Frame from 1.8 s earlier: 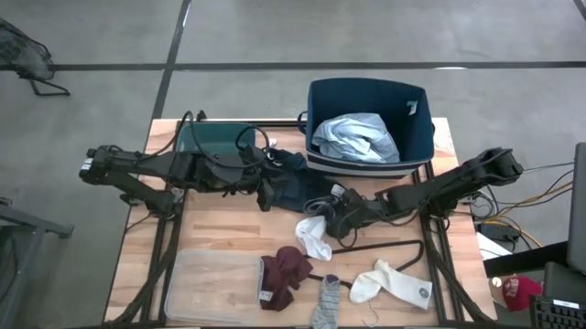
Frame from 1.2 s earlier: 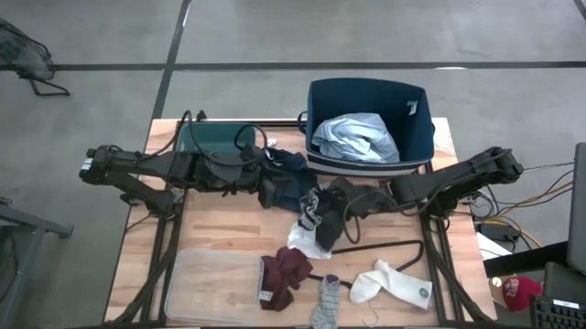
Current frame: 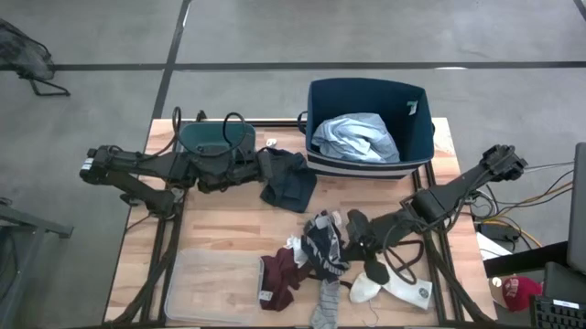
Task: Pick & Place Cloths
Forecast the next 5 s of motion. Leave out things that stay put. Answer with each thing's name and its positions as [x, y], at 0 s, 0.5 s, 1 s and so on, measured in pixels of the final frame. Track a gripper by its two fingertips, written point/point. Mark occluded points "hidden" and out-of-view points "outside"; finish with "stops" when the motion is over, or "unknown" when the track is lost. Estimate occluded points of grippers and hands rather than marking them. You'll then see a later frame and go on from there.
navy underwear with lettered waistband: [324, 246] [325, 248] [320, 250] [312, 212] [314, 218] [312, 214] [316, 212] [311, 207] [315, 207] [308, 205] [298, 202]
robot's left gripper: [292, 157]/[296, 156] [294, 158]/[298, 156] [307, 184]/[311, 188] [301, 201]/[301, 209] [300, 203]/[300, 211] [300, 203]/[300, 211] [285, 183]/[284, 192] [282, 177]/[282, 187] [285, 176]/[284, 187] [298, 176]/[299, 196] [297, 164]/[302, 182]
robot's right gripper: [339, 261]/[339, 261] [341, 263]/[341, 263] [326, 230]/[326, 230] [317, 195]/[317, 195] [315, 187]/[315, 187] [315, 186]/[315, 186] [315, 182]/[315, 182] [318, 174]/[318, 174] [318, 172]/[318, 172] [300, 167]/[300, 167] [278, 176]/[278, 176]

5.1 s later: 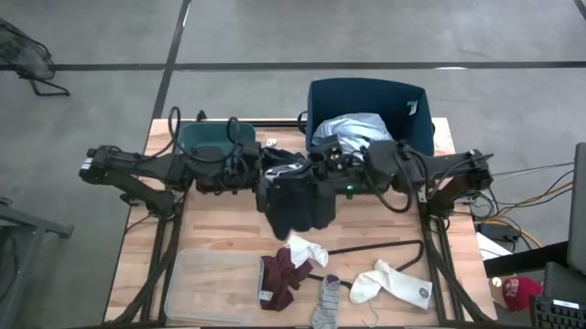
navy underwear with lettered waistband: [296, 201] [271, 183] [247, 165] [224, 146] [214, 131] [227, 145] [233, 150] stops
robot's left gripper: [295, 162]/[301, 179] [292, 171]/[292, 172] [256, 148]/[257, 148] [216, 112]/[217, 112] [207, 99]/[209, 99] [220, 118]/[222, 118] [218, 119]/[230, 123] [238, 130]/[247, 134] [254, 153]/[259, 161] [262, 176]/[266, 185] [271, 169]/[274, 178]
robot's right gripper: [273, 180]/[273, 180] [271, 183]/[271, 183] [280, 183]/[281, 178] [280, 186]/[282, 176] [280, 186]/[282, 176] [280, 186]/[282, 176] [279, 187]/[282, 177] [283, 193]/[286, 185] [288, 200]/[292, 193] [292, 212]/[297, 204] [292, 220]/[298, 211]

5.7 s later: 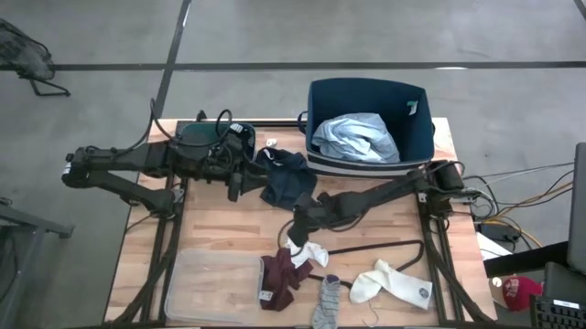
dark slate-blue underwear: [287, 180] [287, 180] [287, 183] [287, 188] [282, 200] [277, 198] [272, 209] [280, 200] [285, 194] [280, 200] [282, 205]
robot's left gripper: [270, 171]/[272, 180] [270, 173]/[271, 181] [270, 173]/[271, 181] [270, 173]/[271, 182] [270, 172]/[271, 182] [270, 172]/[271, 183] [270, 174]/[268, 187] [268, 175]/[266, 189] [269, 181]/[264, 195] [270, 176]/[264, 190] [284, 174]/[279, 194]
robot's right gripper: [295, 223]/[302, 215] [288, 213]/[295, 208] [293, 219]/[297, 216] [291, 221]/[291, 221] [288, 202]/[288, 202] [287, 196]/[287, 196] [278, 184]/[278, 184] [278, 161]/[278, 161] [284, 148]/[284, 148] [284, 146]/[284, 146] [284, 143]/[284, 143]

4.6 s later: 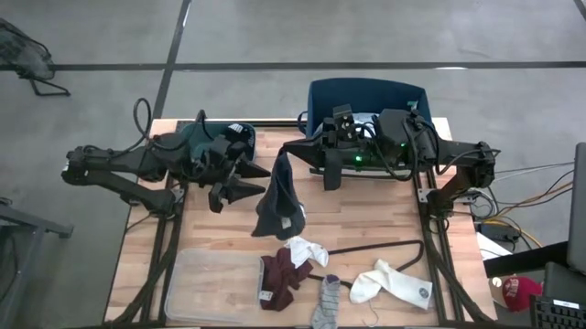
dark slate-blue underwear: [279, 201] [283, 206] [286, 211] [289, 216] [288, 216] [287, 217] [280, 203] [273, 190] stops
robot's left gripper: [271, 174]/[266, 188] [286, 178]/[280, 198] [273, 184]/[260, 203] [252, 166]/[233, 187] [253, 166]/[235, 187] [252, 166]/[234, 186] [246, 163]/[226, 185] [260, 170]/[255, 190] [282, 191]/[278, 210] [283, 179]/[282, 196] [283, 183]/[283, 184]
robot's right gripper: [284, 146]/[284, 146] [284, 143]/[284, 143] [290, 183]/[291, 183] [282, 215]/[290, 205] [284, 226]/[294, 214] [288, 228]/[289, 226] [272, 196]/[272, 196] [278, 174]/[278, 174] [269, 174]/[269, 174] [265, 176]/[265, 175] [263, 177]/[263, 176]

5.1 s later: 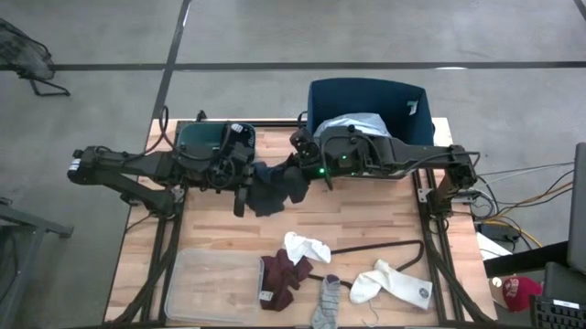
dark slate-blue underwear: [271, 188] [262, 177] [254, 175] [233, 163] [213, 151] [193, 139] [209, 151] [218, 164] [223, 169] stops
robot's left gripper: [283, 183]/[283, 183] [273, 170]/[273, 170] [251, 151]/[251, 151] [243, 142]/[243, 142] [211, 123]/[211, 123] [185, 111]/[185, 111] [199, 126]/[199, 126] [207, 140]/[211, 142] [206, 141]/[216, 143] [224, 169]/[233, 175] [226, 172]/[236, 180]
robot's right gripper: [263, 177]/[263, 176] [261, 176]/[264, 171] [261, 167]/[265, 158] [262, 167]/[266, 157] [262, 170]/[266, 160] [262, 170]/[266, 160] [262, 175]/[266, 164] stops

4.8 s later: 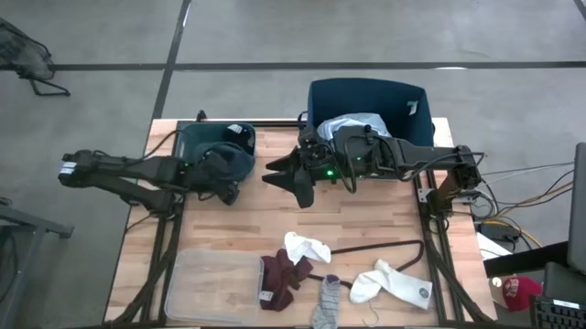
robot's left gripper: [225, 173]/[235, 181] [226, 170]/[235, 178] [229, 174]/[230, 175] [216, 139]/[216, 140] [206, 129]/[207, 130] [212, 152]/[215, 153] [213, 144]/[216, 146] [214, 140]/[217, 142] [211, 132]/[213, 134] [245, 138]/[247, 140] [256, 151]/[257, 153]
robot's right gripper: [263, 178]/[267, 167] [264, 180]/[268, 169] [264, 183]/[268, 173] [264, 185]/[268, 175] [264, 185]/[267, 175] [264, 189]/[267, 180] [264, 192]/[267, 182] [264, 191]/[267, 183] [264, 190]/[267, 183] [264, 190]/[266, 183] [269, 198]/[270, 194]

